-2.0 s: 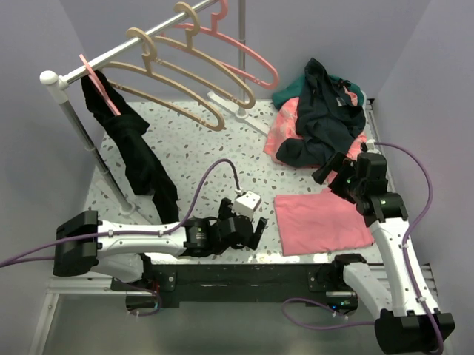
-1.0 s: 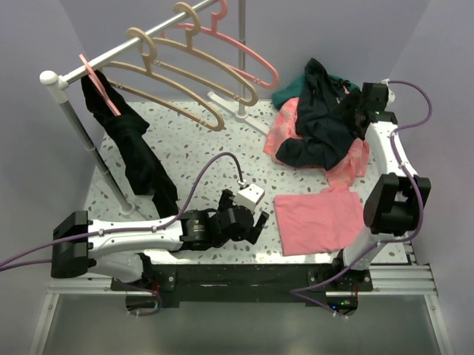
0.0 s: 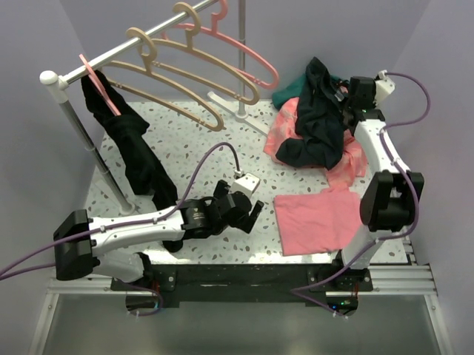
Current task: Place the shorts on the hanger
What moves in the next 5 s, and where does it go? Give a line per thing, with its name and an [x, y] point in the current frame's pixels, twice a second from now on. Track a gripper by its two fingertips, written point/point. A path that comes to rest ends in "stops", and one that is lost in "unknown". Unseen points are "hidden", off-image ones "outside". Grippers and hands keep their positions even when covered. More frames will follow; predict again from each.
dark navy shorts: [318, 120] [314, 121] [318, 160] [317, 160] [316, 159] [313, 159] [303, 179] [297, 167] [284, 200] [276, 204] [274, 204]
robot's left gripper: [229, 202]/[252, 216] [227, 197]/[251, 209] [243, 189]/[258, 195] [274, 199]/[293, 207] [278, 186]/[293, 187] [290, 190]/[291, 190] [254, 181]/[254, 181] [242, 146]/[242, 146] [237, 192]/[237, 192] [235, 217]/[235, 217] [239, 221]/[239, 221]
robot's right gripper: [352, 110]/[353, 110] [345, 77]/[345, 77] [335, 118]/[335, 118] [331, 119]/[332, 119] [331, 116]/[331, 116] [329, 114]/[329, 114] [336, 139]/[336, 139] [345, 126]/[346, 126] [322, 176]/[330, 179] [295, 169]/[313, 173] [239, 125]/[259, 114]

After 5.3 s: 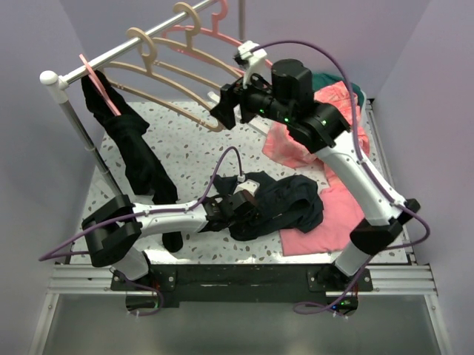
beige plastic hanger: [161, 87] [161, 87] [159, 83] [165, 76] [188, 82] [246, 112] [302, 154] [301, 186] [292, 195] stops
robot's left gripper: [240, 222]/[240, 222] [240, 221]/[240, 221] [240, 221]/[240, 221] [239, 220]/[239, 220] [238, 216]/[238, 216] [235, 214]/[235, 214] [228, 201]/[228, 201] [229, 183]/[229, 183] stops
robot's right gripper: [212, 111]/[230, 96] [194, 116]/[205, 105] [198, 109]/[199, 108] [199, 102]/[200, 101] [220, 103]/[221, 102] [284, 134]/[285, 133] [343, 192]/[344, 192] [325, 215]/[326, 214] [322, 220]/[323, 219] [316, 219]/[318, 219] [319, 217]/[320, 216]

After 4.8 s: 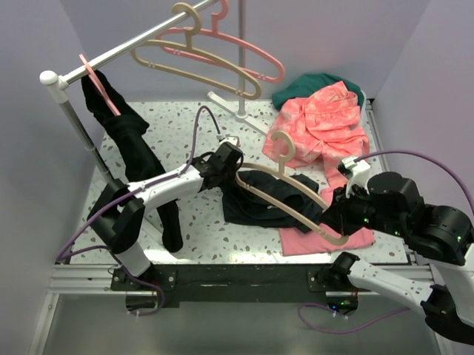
dark navy shorts: [270, 200] [270, 200] [269, 199] [268, 198] [266, 195] stops
beige plastic hanger: [289, 192] [288, 198] [284, 205] [268, 205] [259, 199] [257, 198] [257, 198] [257, 198] [256, 197] [249, 200] [248, 199]
robot's left gripper: [230, 181]/[230, 181] [230, 181]/[230, 181] [230, 182]/[230, 182] [226, 187]/[226, 187] [226, 188]/[239, 193] [247, 177]/[263, 186] [247, 170]/[264, 178] [251, 175]/[261, 180] [255, 176]/[256, 176] [247, 181]/[249, 182] [246, 180]/[248, 181]
robot's right gripper: [319, 216]/[320, 216] [317, 220]/[318, 220] [314, 229]/[315, 229] [290, 226]/[291, 225] [281, 223]/[282, 222] [279, 221]/[280, 221] [279, 222]/[280, 221] [279, 222]/[280, 221] [280, 220]/[285, 217] [284, 204]/[298, 203] [278, 205]/[290, 204]

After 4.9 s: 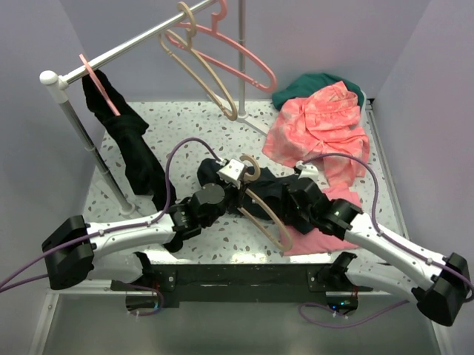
dark navy shorts: [264, 194] [264, 194] [264, 191] [263, 191] [262, 192] [263, 194] [271, 184] [282, 174] [282, 188] [273, 199] [267, 200]
beige plastic hanger: [248, 200] [247, 197] [247, 185] [247, 179] [247, 173] [244, 172] [253, 154] [261, 142] [263, 155] [249, 167] [244, 168]
robot's left gripper: [246, 180]/[248, 181] [245, 177]/[247, 178] [241, 164]/[244, 165] [239, 156]/[242, 156] [237, 153]/[240, 153] [233, 156]/[236, 156] [252, 140]/[255, 140] [257, 116]/[260, 116] [265, 143]/[268, 144] [249, 152]/[252, 153] [245, 154]/[248, 155]
robot's right gripper: [280, 207]/[292, 206] [286, 197]/[290, 197] [298, 197]/[298, 197] [306, 210]/[306, 210] [308, 208]/[308, 208] [305, 193]/[305, 193] [296, 156]/[296, 156] [303, 119]/[303, 119] [273, 163]/[284, 164] [298, 188]/[316, 176] [290, 201]/[305, 188]

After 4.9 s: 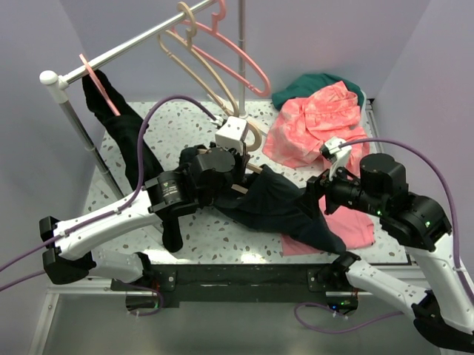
dark navy shorts: [267, 200] [267, 200] [268, 199] [269, 199] [245, 168] [214, 148] [187, 136] [172, 130] [167, 127] [164, 127] [163, 129]
beige plastic hanger: [244, 168] [244, 167] [248, 164] [248, 162] [227, 130] [196, 101] [170, 89] [153, 78] [146, 73] [142, 74] [138, 77]
robot's left gripper: [245, 154]/[248, 155] [245, 153]/[248, 154] [245, 151]/[259, 156] [223, 173]/[246, 190] [234, 204]/[247, 224] [242, 210]/[257, 226] [249, 222]/[263, 239] [253, 232]/[264, 251] [255, 236]/[266, 256] stops
robot's right gripper: [291, 200]/[308, 186] [276, 202]/[285, 193] [284, 198]/[285, 197] [280, 194]/[281, 193] [259, 161]/[260, 160] [232, 135]/[233, 134] [206, 128]/[207, 127] [193, 121]/[194, 121] [182, 116]/[183, 116] [178, 115]/[179, 114] [173, 119]/[175, 118]

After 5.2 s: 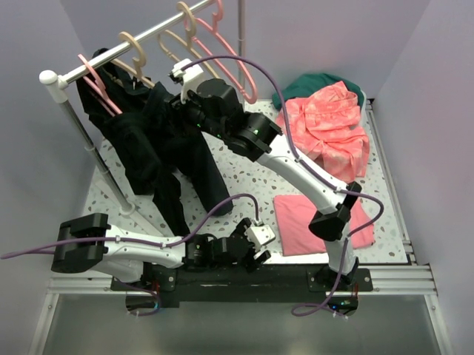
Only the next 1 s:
robot's left gripper: [254, 235]/[266, 256] [249, 224]/[266, 245] [240, 220]/[261, 238]
robot's right gripper: [165, 120]/[179, 110] [188, 134]/[212, 118] [255, 158]/[284, 152]

